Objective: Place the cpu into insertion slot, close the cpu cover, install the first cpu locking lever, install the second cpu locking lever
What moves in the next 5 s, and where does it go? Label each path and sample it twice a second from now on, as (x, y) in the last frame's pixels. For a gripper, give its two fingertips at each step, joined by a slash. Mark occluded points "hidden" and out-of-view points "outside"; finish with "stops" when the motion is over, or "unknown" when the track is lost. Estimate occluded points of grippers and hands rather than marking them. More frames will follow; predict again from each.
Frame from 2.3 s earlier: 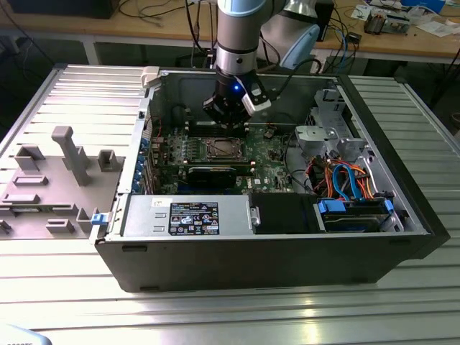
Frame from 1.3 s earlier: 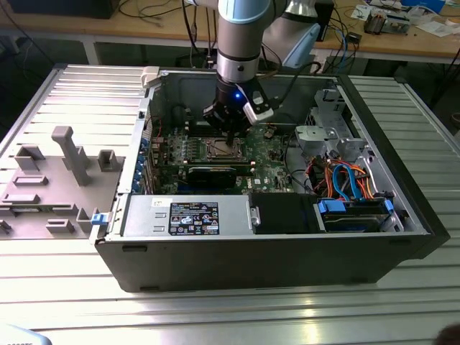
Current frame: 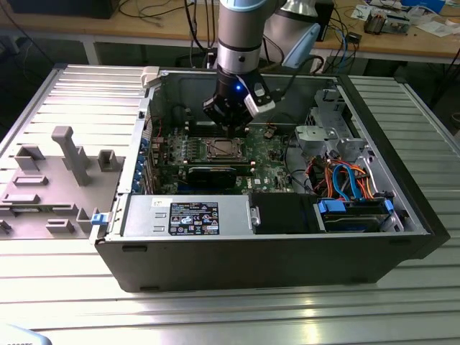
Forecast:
gripper: (230, 137)/(230, 137) (231, 132)/(230, 132) (231, 127)/(231, 127) (231, 127)/(231, 127) (231, 127)/(231, 127) (231, 127)/(231, 127) (232, 133)/(232, 133) (233, 141)/(232, 141) (233, 143)/(232, 143) (229, 146)/(228, 146) (219, 150)/(218, 150)

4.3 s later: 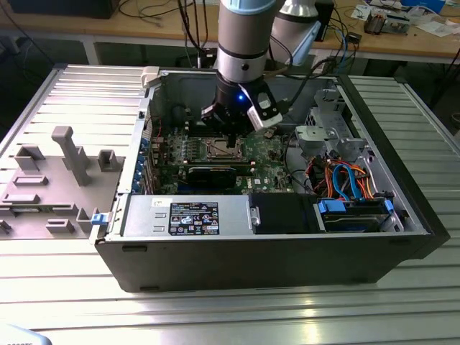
gripper: (232, 144)/(231, 144) (223, 148)/(223, 148) (213, 152)/(213, 152) (210, 155)/(210, 155) (208, 157)/(208, 157) (206, 158)/(205, 158) (205, 157)/(205, 157) (205, 157)/(205, 157) (209, 153)/(208, 153) (215, 152)/(214, 152) (216, 151)/(216, 151)

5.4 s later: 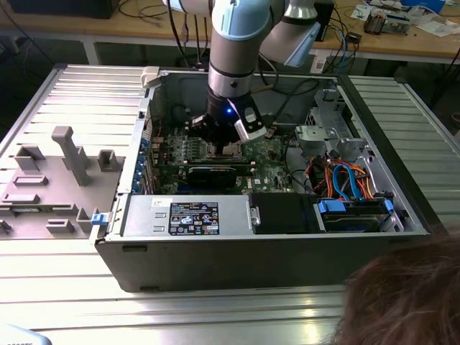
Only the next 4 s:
gripper: (219, 151)/(219, 151) (222, 152)/(222, 152) (225, 152)/(225, 152) (226, 152)/(226, 152) (227, 151)/(227, 151) (228, 151)/(227, 151) (228, 150)/(228, 150) (229, 149)/(229, 149) (230, 144)/(230, 144)

